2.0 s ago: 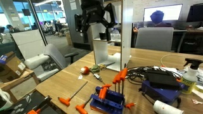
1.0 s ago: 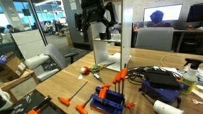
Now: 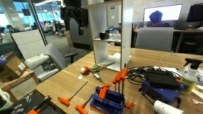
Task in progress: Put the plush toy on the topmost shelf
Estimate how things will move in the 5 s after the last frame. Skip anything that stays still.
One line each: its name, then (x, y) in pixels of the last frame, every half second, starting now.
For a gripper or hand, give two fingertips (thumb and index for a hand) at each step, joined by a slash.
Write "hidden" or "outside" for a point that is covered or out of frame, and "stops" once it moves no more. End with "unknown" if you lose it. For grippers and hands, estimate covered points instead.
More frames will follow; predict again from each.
gripper: (80, 35)/(68, 31) (65, 39)/(58, 33) (65, 47)/(61, 40) (73, 51)/(70, 45) (75, 60)/(73, 54) (82, 64)/(79, 60) (87, 65)/(84, 61) (87, 68)/(84, 64) (85, 71)/(83, 67) (85, 73)/(83, 70) (85, 71)/(85, 70)

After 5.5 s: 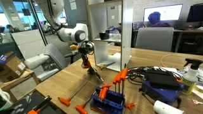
red radish plush toy with green leaves: (88, 67) (86, 60) (92, 41) (97, 13) (103, 2) hidden hidden (97, 1) hidden hidden hidden
hand on the left: outside outside outside outside outside outside (0, 13)/(1, 10) (5, 13)/(7, 9) (6, 12)/(8, 9) (5, 12)/(7, 8) (3, 12)/(6, 8)
gripper: (86, 65)/(85, 65) (82, 58)/(81, 57) (86, 39)/(85, 39) (88, 5)/(87, 4) outside outside outside outside outside outside outside

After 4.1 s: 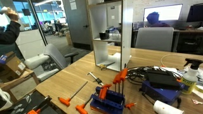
hand on the left: (6, 12)/(8, 9) (4, 12)/(7, 8) (3, 12)/(6, 8) (2, 12)/(3, 8) (0, 13)/(1, 9) outside outside outside outside outside outside
hand on the right: outside outside outside outside (161, 17)/(160, 15) (164, 11)/(163, 8) (160, 8)/(157, 6) (153, 14)/(150, 12) (149, 19)/(147, 17) (146, 22)/(144, 21) (143, 25)/(141, 24)
gripper: outside outside outside outside outside outside outside outside (72, 1)/(63, 3) (51, 10)/(43, 12) (51, 13)/(44, 14)

